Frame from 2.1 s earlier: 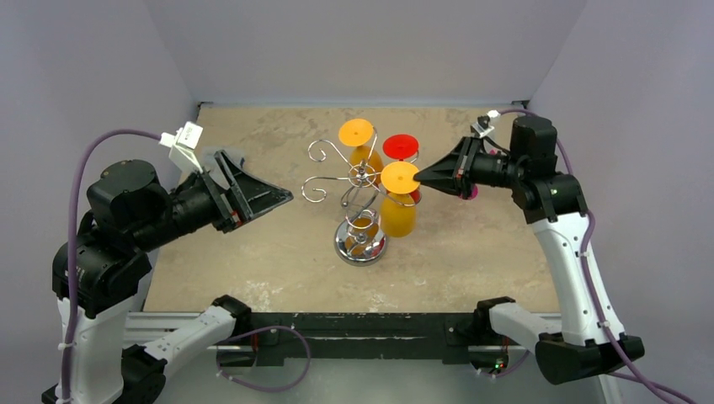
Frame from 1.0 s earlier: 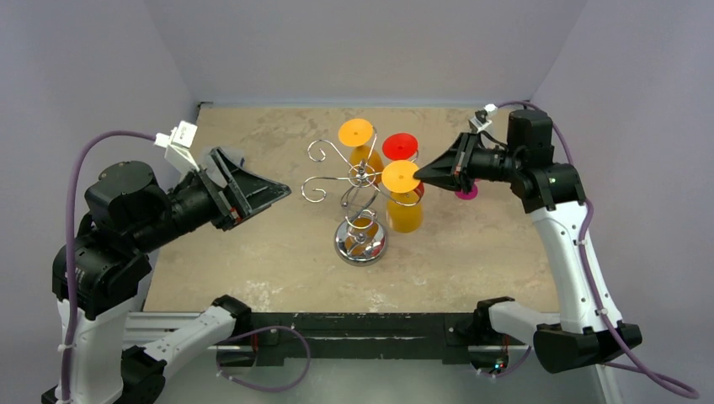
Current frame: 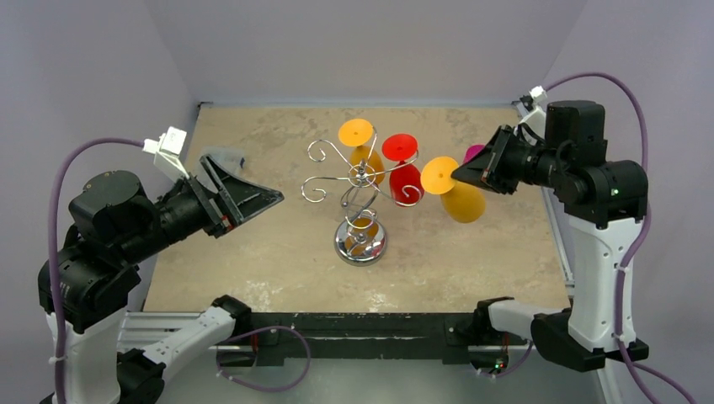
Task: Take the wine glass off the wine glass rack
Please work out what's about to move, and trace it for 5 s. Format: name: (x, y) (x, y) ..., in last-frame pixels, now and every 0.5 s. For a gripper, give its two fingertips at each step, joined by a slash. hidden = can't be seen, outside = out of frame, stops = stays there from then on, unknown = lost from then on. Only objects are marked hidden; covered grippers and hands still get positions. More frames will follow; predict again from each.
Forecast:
yellow wine glass: (456, 193) (474, 166) (491, 134) (480, 95) (445, 45) (432, 26) (423, 16) (414, 20) (405, 24) (397, 26) (389, 28)
robot's left gripper: (264, 205)/(282, 193) (261, 204)/(280, 193) (259, 199)/(278, 191) (268, 181)/(280, 182) (299, 116)/(294, 115) (319, 75)/(301, 72) (351, 36)/(331, 28) (361, 14)/(335, 8) (371, 27)/(345, 20) (377, 26)/(357, 21) (371, 25)/(364, 23)
robot's right gripper: (455, 173)/(456, 174) (476, 168)/(478, 169) (512, 141)/(513, 142) (495, 104)/(495, 105) (492, 38)/(490, 39) (507, 16)/(504, 18) (497, 5)/(494, 7) (500, 17)/(497, 18) (484, 7)/(481, 9) (464, 12)/(461, 14) (461, 12)/(458, 14)

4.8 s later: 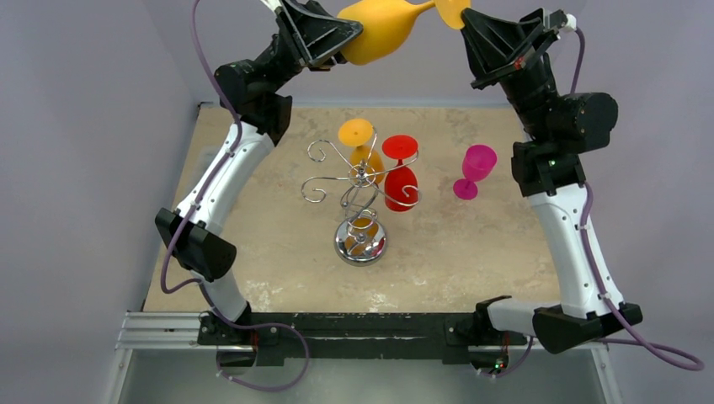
yellow wine glass: (393, 26) (383, 31) (365, 35) (329, 51) (306, 87) (247, 106) (232, 178) (242, 223) (258, 229) (263, 224) (266, 223)
robot's left gripper: (372, 25)/(362, 23) (359, 22)/(358, 22) (346, 27)/(345, 27) (303, 41)/(303, 41) (297, 88)/(297, 88) (258, 104)/(259, 103) (246, 167)/(247, 167) (258, 220)/(259, 220) (273, 224)/(274, 223) (272, 220)/(280, 218) (259, 211)/(287, 203)
robot's right gripper: (462, 11)/(459, 13) (461, 11)/(446, 22) (463, 28)/(434, 51) (442, 61)/(426, 82) (431, 85)/(423, 104) (421, 109)/(421, 125) (417, 126)/(423, 141) (415, 132)/(423, 146) stops

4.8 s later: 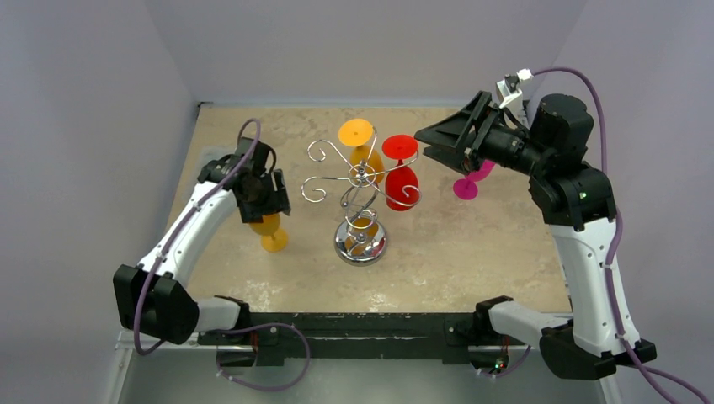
robot's left gripper: (263, 221)/(287, 214) (250, 190)/(282, 180) (247, 183)/(279, 175) (260, 180)/(286, 176) (260, 186)/(284, 183) (264, 182)/(286, 181) (268, 180)/(290, 178) (271, 176)/(292, 175) stops
robot's right gripper: (417, 134)/(425, 149) (416, 133)/(424, 148) (416, 132)/(427, 145) (417, 125)/(427, 139) (417, 123)/(425, 135) (412, 130)/(419, 141) (408, 132)/(415, 143) (406, 131)/(411, 142) (405, 132)/(408, 139) stops

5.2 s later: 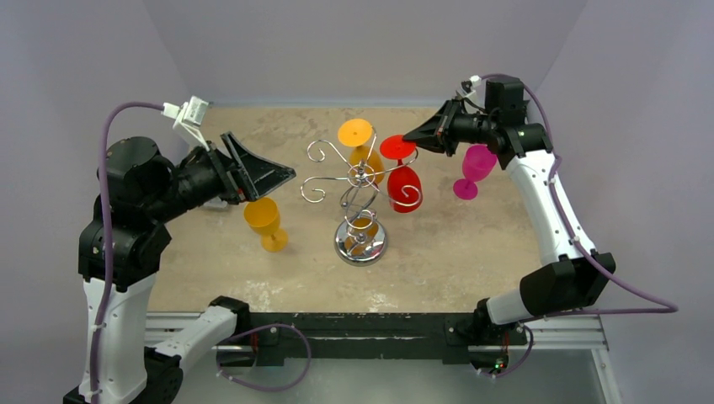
red wine glass: (403, 177) (403, 175) (408, 177) (416, 180) (415, 185) (402, 179) (397, 173) (411, 149) (418, 116) (415, 73) (412, 41)
robot's left gripper: (274, 172)/(294, 169) (275, 172)/(294, 168) (272, 174)/(291, 171) (273, 176)/(292, 173) (277, 171)/(295, 167) (275, 175)/(293, 172) (276, 177)/(293, 175) (274, 176)/(295, 171) (281, 162)/(301, 159) (290, 135)/(304, 135) (298, 110)/(305, 109)
robot's right gripper: (404, 139)/(404, 140) (403, 138)/(404, 139) (411, 139)/(411, 141) (421, 141)/(422, 142) (422, 148)/(422, 149) (407, 141)/(408, 143) (403, 135)/(403, 136) (417, 111)/(418, 113) (436, 80)/(436, 82) (449, 36)/(448, 38) outside/(471, 1)

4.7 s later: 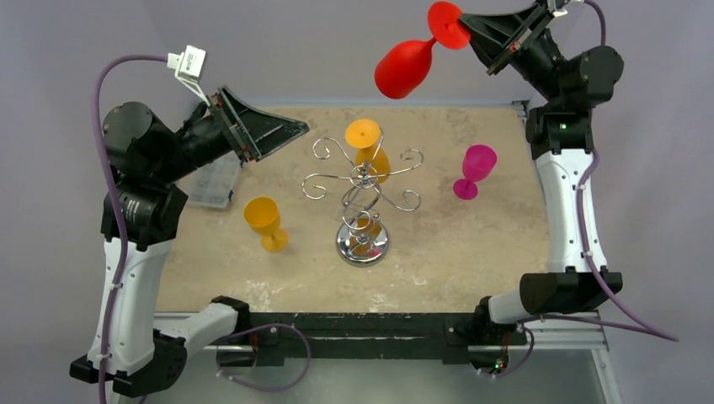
red wine glass: (417, 54) (406, 29) (394, 24) (382, 22) (366, 27) (344, 41) (329, 46) (317, 52) (312, 61) (302, 69) (268, 81)
robot's left gripper: (294, 123)/(305, 124) (301, 96)/(302, 98) (303, 78)/(294, 85) (309, 66)/(297, 71) (312, 56)/(299, 59) (310, 53)/(295, 57) (299, 63)/(291, 67) (293, 68)/(291, 69) (284, 78)/(283, 78) (282, 89)/(281, 89) (250, 89)/(250, 89)
robot's right gripper: (459, 18)/(458, 20) outside outside outside outside outside outside outside (383, 1)/(374, 7) (384, 5)/(348, 39) (397, 41)/(370, 74)

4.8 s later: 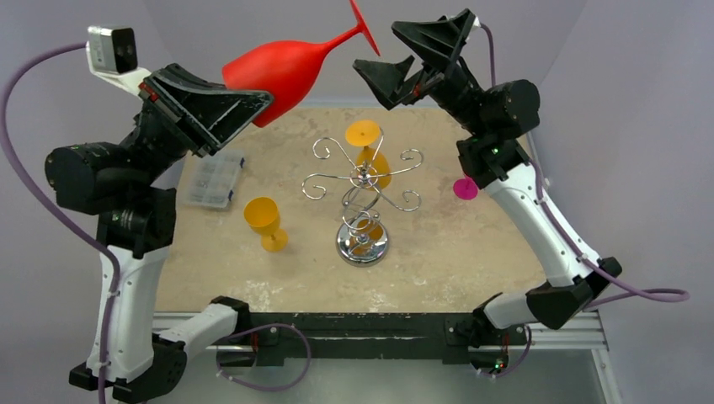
red wine glass: (291, 73) (242, 91) (206, 133) (188, 199) (202, 231) (217, 241) (214, 232) (216, 230) (220, 228) stops
robot's left gripper: (269, 90)/(269, 90) (231, 95)/(232, 95) (214, 135)/(215, 135) (201, 188)/(202, 187) (214, 220)/(215, 219) (228, 227)/(229, 226) (226, 220)/(227, 220) (225, 220)/(227, 218) (221, 223)/(232, 212) (215, 223)/(237, 202) (203, 215)/(230, 185)
robot's right gripper: (391, 25)/(355, 62) (400, 63)/(384, 94) (396, 89)/(394, 116) (392, 101)/(394, 126) (383, 102)/(387, 128) (385, 108)/(390, 133) stops

